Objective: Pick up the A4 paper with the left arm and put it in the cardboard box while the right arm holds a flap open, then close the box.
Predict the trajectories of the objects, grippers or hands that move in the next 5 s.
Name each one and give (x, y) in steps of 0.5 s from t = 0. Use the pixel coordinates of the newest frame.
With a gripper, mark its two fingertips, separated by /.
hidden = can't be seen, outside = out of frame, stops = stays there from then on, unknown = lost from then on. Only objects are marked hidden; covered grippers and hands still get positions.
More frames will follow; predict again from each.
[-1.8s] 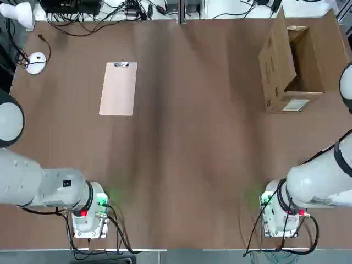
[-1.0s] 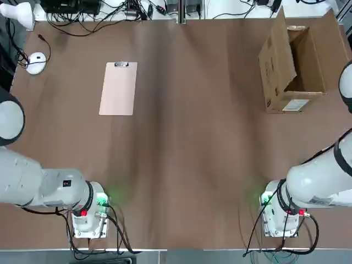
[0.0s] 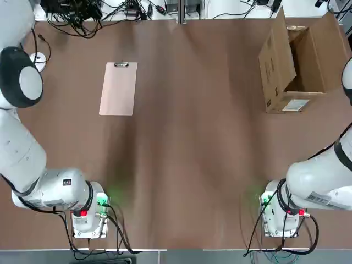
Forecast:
left gripper: (81, 25)/(77, 24) (100, 41)/(95, 39) (112, 53)/(106, 51) (117, 61)/(112, 60) (120, 67)/(115, 67) (121, 71)/(117, 69) (122, 72)/(118, 69) (122, 68)/(118, 67) (121, 67)/(118, 65) stops
right gripper: (316, 7)/(321, 3) (321, 12)/(326, 10) (315, 12)/(320, 20) (308, 11)/(312, 29) (307, 14)/(310, 32) (305, 17)/(308, 34) (305, 19)/(307, 37) (304, 23)/(306, 38) (303, 24)/(304, 37) (302, 25)/(303, 35) (302, 27)/(303, 34)

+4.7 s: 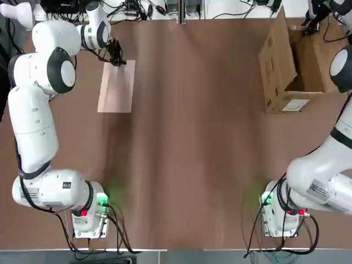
pink clipboard: (117, 86) (116, 87) (116, 87) (115, 86) (115, 83) (112, 77) (110, 70) (109, 63) (109, 58) (114, 55) (120, 57)
brown cardboard box: (300, 66) (300, 65) (301, 65) (301, 64) (299, 65) (290, 63) (273, 62) (253, 63) (230, 65) (216, 67) (207, 67)
left gripper: (119, 65)/(117, 64) (119, 65)/(117, 64) (119, 65)/(117, 64) (119, 64)/(116, 63) (119, 60)/(116, 58) (117, 53)/(114, 52) (116, 44)/(113, 43) (118, 36)/(115, 35) (122, 31)/(119, 30) (126, 28)/(123, 26) (129, 26)/(127, 25)
right gripper: (301, 26)/(303, 35) (302, 27)/(304, 34) (303, 29)/(304, 33) (303, 30)/(304, 32) (298, 30)/(299, 32) (290, 26)/(291, 28) (274, 24)/(276, 26) (255, 25)/(257, 28) (236, 29)/(238, 31) (224, 33)/(225, 34) (218, 35)/(219, 37)

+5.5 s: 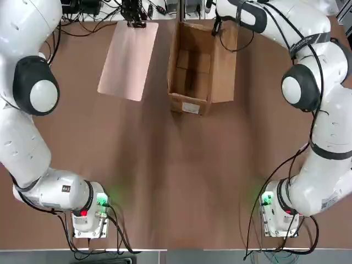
pink clipboard: (128, 60) (135, 63) (144, 59) (152, 55) (161, 51) (170, 46) (178, 43) (181, 42) (183, 42) (184, 47) (182, 50)
brown cardboard box: (201, 67) (196, 71) (194, 71) (192, 72) (190, 73) stops
left gripper: (137, 28)/(135, 26) (145, 29)/(142, 28) (151, 23)/(148, 22) (156, 18)/(154, 17) (162, 13)/(159, 12) (169, 7)/(166, 7) (174, 4)/(170, 4) (176, 3)/(173, 3) (179, 6)/(176, 5) (181, 12)/(178, 11) (180, 15)/(177, 15)
right gripper: (212, 34)/(214, 36) (207, 37)/(209, 40) (209, 29)/(212, 33) (211, 21)/(215, 25) (213, 12)/(218, 18) outside outside outside outside outside outside

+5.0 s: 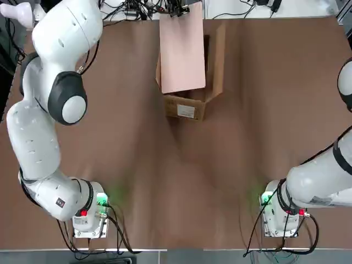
pink clipboard: (182, 50) (183, 56) (182, 58) (183, 59) (184, 60) (184, 61) (184, 61) (184, 60) (183, 59) (182, 57) (181, 55)
left gripper: (180, 15)/(177, 15) (183, 23)/(179, 23) (182, 25)/(179, 25) (183, 26)/(180, 26) (184, 29)/(181, 28) (184, 30)/(181, 30) (184, 30)/(181, 29) (184, 29)/(181, 28) (184, 27)/(180, 26) (183, 24)/(180, 24) (182, 22)/(179, 21)

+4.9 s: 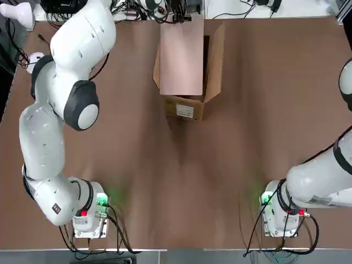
pink clipboard: (181, 56) (181, 52) (182, 54) (184, 56) (184, 60) (185, 63) (185, 66) (185, 68) (186, 71) (186, 73) (186, 74)
left gripper: (182, 23)/(179, 22) (181, 18)/(178, 17) (182, 20)/(179, 20) (184, 23)/(181, 22) (185, 28)/(182, 27) (186, 32)/(183, 31) (186, 35)/(183, 34) (187, 38)/(184, 37) (188, 42)/(185, 41) (189, 44)/(185, 44) (189, 46)/(184, 46)

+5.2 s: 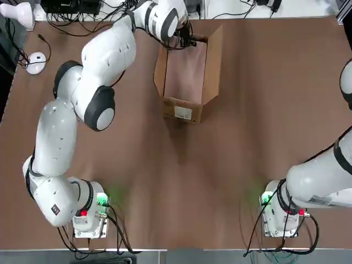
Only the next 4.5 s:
pink clipboard: (186, 75) (186, 79) (185, 84) (185, 88) stops
left gripper: (189, 47)/(184, 47) (182, 41)/(176, 40) (174, 36)/(169, 34) (167, 30)/(161, 28) (142, 27)/(136, 23) (147, 34)/(139, 28) (163, 37)/(154, 32) (179, 40)/(171, 37) (182, 49)/(174, 47) (182, 53)/(174, 51)
right gripper: outside outside outside outside outside (285, 11)/(303, 19) (261, 44)/(276, 55) (239, 65)/(254, 78) (228, 70)/(242, 83) (219, 73)/(231, 85)

